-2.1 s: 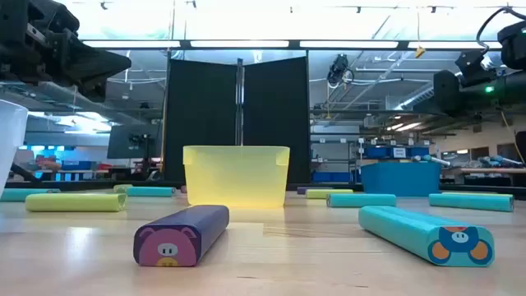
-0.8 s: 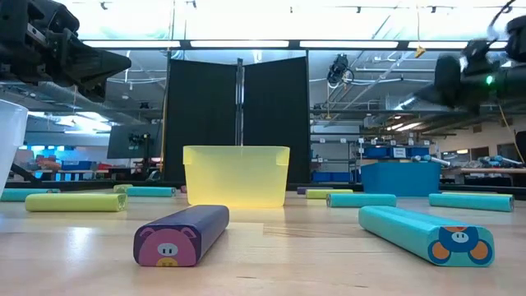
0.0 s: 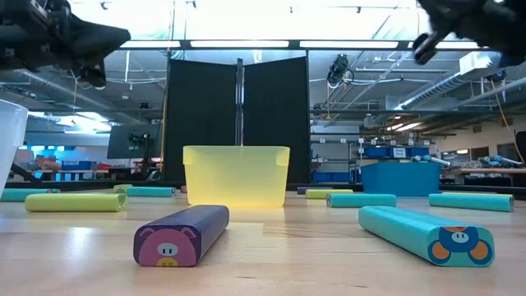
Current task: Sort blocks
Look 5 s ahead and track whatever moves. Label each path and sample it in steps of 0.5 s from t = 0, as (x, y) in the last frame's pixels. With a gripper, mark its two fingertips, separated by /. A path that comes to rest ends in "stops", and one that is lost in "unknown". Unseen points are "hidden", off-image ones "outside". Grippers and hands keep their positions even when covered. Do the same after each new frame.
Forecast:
teal block: (471, 201) (471, 201) (471, 201) (471, 201) (471, 201) (458, 184) (427, 140) (395, 96) hidden hidden hidden
robot's left gripper: (129, 34)/(127, 32) (127, 26)/(126, 24) (131, 35)/(131, 33) (132, 40)/(132, 38) (133, 46)/(132, 44) (133, 46)/(132, 44) (133, 46)/(132, 44) (134, 45)/(133, 44) (134, 45)/(133, 43) (137, 66)/(137, 64) (144, 101)/(146, 98)
robot's right gripper: outside (355, 28)/(353, 31) (381, 113)/(381, 115) (429, 175)/(434, 174) (448, 213)/(454, 203) (452, 214)/(455, 210) (421, 167)/(425, 167) (383, 92)/(391, 94) (383, 114)/(398, 115) (355, 88)/(373, 93) (334, 62)/(346, 72)

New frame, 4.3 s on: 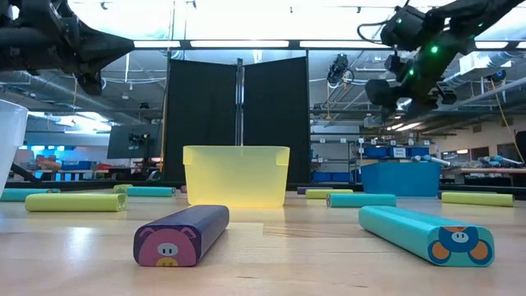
purple block: (194, 189) (194, 189) (194, 189) (194, 189) (194, 189) (193, 189) hidden hidden hidden (205, 116) (185, 86)
robot's left gripper: (134, 46)/(133, 44) (137, 95)/(138, 94) (162, 116)/(171, 111) (193, 135)/(207, 132) (183, 183)/(199, 183) (181, 192)/(197, 193) (183, 193)/(196, 194) (187, 192)/(194, 192) (196, 159)/(203, 159) (203, 118)/(209, 116) (183, 90)/(184, 86)
robot's right gripper: (380, 116)/(401, 117) (337, 58)/(349, 68) (332, 68)/(343, 77) (331, 59)/(341, 69) stops

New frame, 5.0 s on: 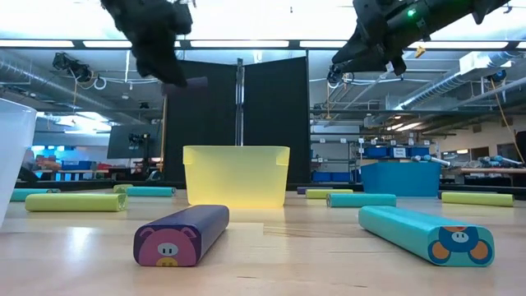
purple block: (185, 86) (122, 69) (60, 52) hidden hidden hidden hidden hidden hidden hidden hidden
robot's left gripper: (183, 90)/(184, 86) (130, 65)/(122, 56) (76, 48)/(59, 31) outside outside outside (62, 21)/outside outside (154, 2)/outside stops
robot's right gripper: (332, 60)/(341, 69) (332, 61)/(341, 70) (332, 57)/(341, 67) (332, 57)/(340, 67) (332, 57)/(340, 67) (332, 57)/(340, 66) (328, 32)/(334, 44) (320, 47)/(325, 58) (326, 148)/(330, 148) (331, 191)/(333, 187) (332, 203)/(333, 200)

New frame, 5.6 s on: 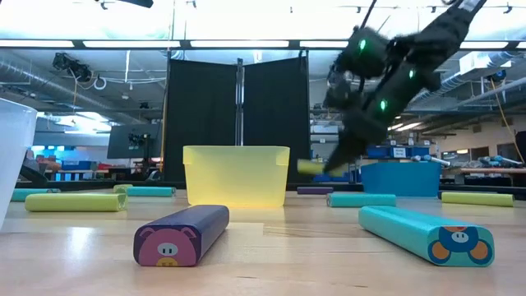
yellow-green block: (321, 169) (263, 107) hidden hidden hidden hidden hidden hidden hidden hidden hidden
teal block: (150, 192) (150, 192) (150, 192) (150, 192) (150, 192) (150, 192) (150, 192) (150, 192) (160, 181) (211, 127) (292, 99)
robot's left gripper: (153, 4)/outside (154, 2)/outside (153, 4)/outside (153, 4)/outside (173, 91)/(176, 93) (163, 151)/(154, 152) (160, 184)/(144, 188) (152, 198)/(141, 200) (152, 196)/(147, 198) (196, 138)/(194, 138) (297, 92)/(301, 89)
robot's right gripper: (323, 169)/(324, 168) (263, 99)/(266, 102) (252, 122)/(261, 126) (271, 62)/(277, 69) (325, 40)/(331, 49) (337, 53)/(341, 63) (339, 49)/(342, 59) (339, 49)/(342, 59) (338, 47)/(341, 57) (337, 39)/(340, 48) outside

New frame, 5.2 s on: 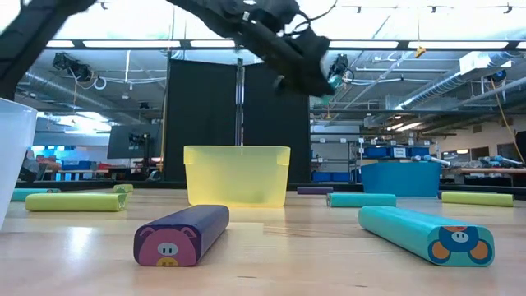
teal block: (328, 90) (354, 102) (379, 114) (381, 127) hidden hidden hidden hidden hidden hidden hidden
purple block: (315, 191) (315, 191) (315, 191) (315, 191) (315, 191) (315, 191) (315, 191) (315, 191) (315, 191) (315, 191) (305, 174)
robot's left gripper: (329, 96)/(335, 93) (382, 108)/(388, 103) (388, 118)/(394, 112) (382, 129)/(392, 120) (376, 118)/(387, 105) (359, 68)/(359, 68) (319, 38)/(319, 37) (215, 13)/(215, 12) (169, 33)/(169, 32) (167, 38)/(167, 38) (166, 42)/(166, 42)
robot's right gripper: outside outside outside outside outside outside outside (318, 63)/(325, 70) (307, 136)/(311, 135) (317, 186)/(318, 182) (321, 198)/(322, 196)

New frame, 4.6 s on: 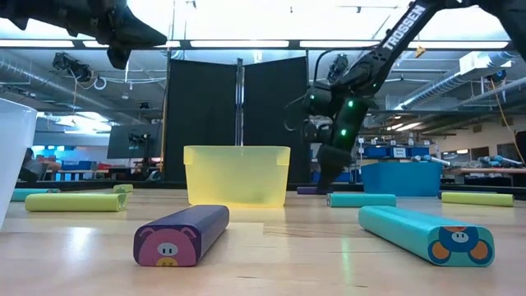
purple block: (315, 191) (302, 170) (289, 149) (242, 108) (142, 37) (2, 16) hidden hidden hidden hidden hidden
robot's left gripper: (167, 41)/(166, 40) (166, 43)/(166, 42) (166, 43)/(166, 42) (167, 41)/(167, 40) (168, 42)/(168, 42) (166, 49)/(166, 48) (165, 52)/(165, 52) (154, 88)/(155, 87) (148, 135)/(159, 134) (122, 162)/(145, 165) (116, 179)/(139, 184)
robot's right gripper: (318, 191)/(319, 187) (321, 198)/(322, 196) (315, 179)/(316, 177) (243, 92)/(245, 95) (152, 14)/(157, 27) outside outside outside/(62, 7) (209, 61)/(210, 62) (294, 67)/(296, 69) (304, 70)/(305, 71)

